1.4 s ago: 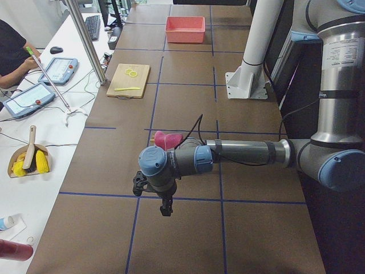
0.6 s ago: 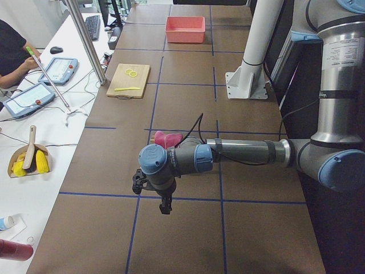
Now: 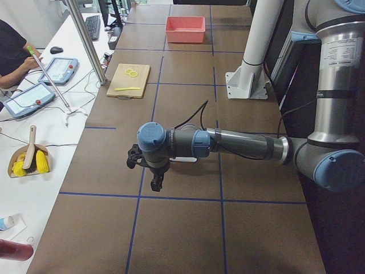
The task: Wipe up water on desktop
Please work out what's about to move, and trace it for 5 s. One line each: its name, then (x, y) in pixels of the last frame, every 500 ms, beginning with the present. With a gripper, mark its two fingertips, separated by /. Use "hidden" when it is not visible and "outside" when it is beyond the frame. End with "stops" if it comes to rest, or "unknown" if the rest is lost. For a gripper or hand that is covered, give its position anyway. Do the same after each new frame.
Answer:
pink cloth: hidden hidden hidden (167, 146) (167, 146) (167, 146) (167, 146) (166, 146) (163, 144) (158, 125) (153, 105)
robot's left gripper: (160, 186)/(166, 166) (161, 157)/(165, 139) (160, 150)/(163, 133) (160, 149)/(164, 132) (163, 149)/(166, 133) (164, 148)/(166, 136) (165, 146)/(166, 139) (165, 144)/(166, 141) (161, 141)/(162, 140) (153, 128)/(153, 128) (146, 97)/(146, 96)

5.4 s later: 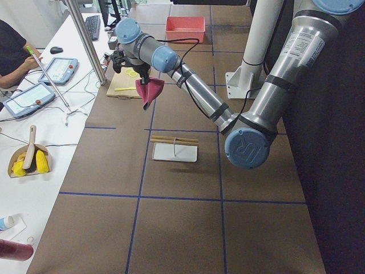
pink cloth: (149, 91) (156, 89) (159, 82) (163, 75) (165, 68) (167, 65) (169, 64) (171, 63) (174, 63) (176, 62) (178, 62)
robot's left gripper: (148, 82)/(148, 81) (156, 80)/(155, 79) (159, 77)/(159, 76) (163, 66)/(163, 65) (168, 58)/(168, 57) (169, 54)/(169, 53) (173, 52)/(173, 52) (175, 51)/(175, 51) (175, 52)/(174, 51) (175, 52)/(174, 51) (175, 56)/(170, 45)
robot's right gripper: (173, 2)/outside (165, 8)/(163, 6) (165, 25)/(161, 22) (172, 41)/(166, 37) (178, 46)/(171, 42) (185, 52)/(176, 47) (187, 54)/(178, 49) (187, 54)/(178, 49) (184, 53)/(181, 52) stops

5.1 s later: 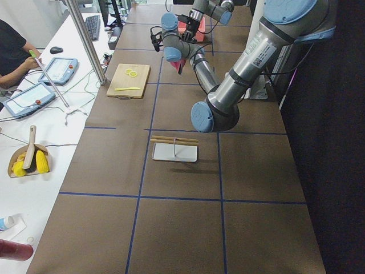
pink cloth: (178, 62) (180, 57) (183, 50) (187, 49) (191, 54) (187, 55) (181, 55) (174, 54) (175, 58) (183, 61) (193, 64)
robot's left gripper: (174, 56)/(169, 44) (163, 59)/(158, 45) (149, 72)/(146, 57) (132, 91)/(132, 75) (134, 117)/(136, 102) (139, 125)/(141, 109) (141, 126)/(142, 110) (141, 127)/(142, 111) stops
robot's right gripper: (184, 52)/(184, 51) (186, 47)/(186, 47) (191, 42)/(191, 42) (191, 42)/(191, 41) (194, 48)/(194, 47) (196, 52)/(196, 51) (182, 49)/(182, 49) (172, 48)/(172, 48) (178, 53)/(178, 53) (197, 61)/(197, 61) (206, 62)/(206, 62)

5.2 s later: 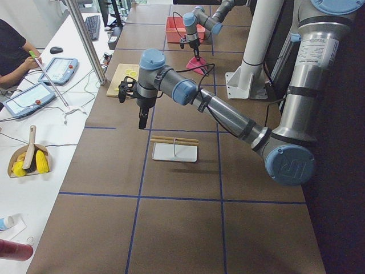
pink cloth: (197, 66) (186, 56) (176, 47) (174, 32) (176, 15) (178, 18) (181, 26) (182, 30) stops
robot's left gripper: (142, 129)/(143, 113) (142, 126)/(144, 110) (143, 127)/(144, 111) (146, 141)/(149, 125) (148, 171)/(153, 153) (150, 183)/(155, 164) (154, 185)/(158, 166) (155, 186)/(158, 166) (162, 198)/(165, 178) (167, 205)/(169, 184) (166, 204)/(168, 183)
robot's right gripper: (199, 60)/(199, 60) (184, 51)/(185, 51) (177, 42)/(177, 41) (174, 23)/(175, 22) (178, 7)/(178, 6) (184, 5)/(184, 5) (185, 6)/(184, 3) (182, 1)/outside stops

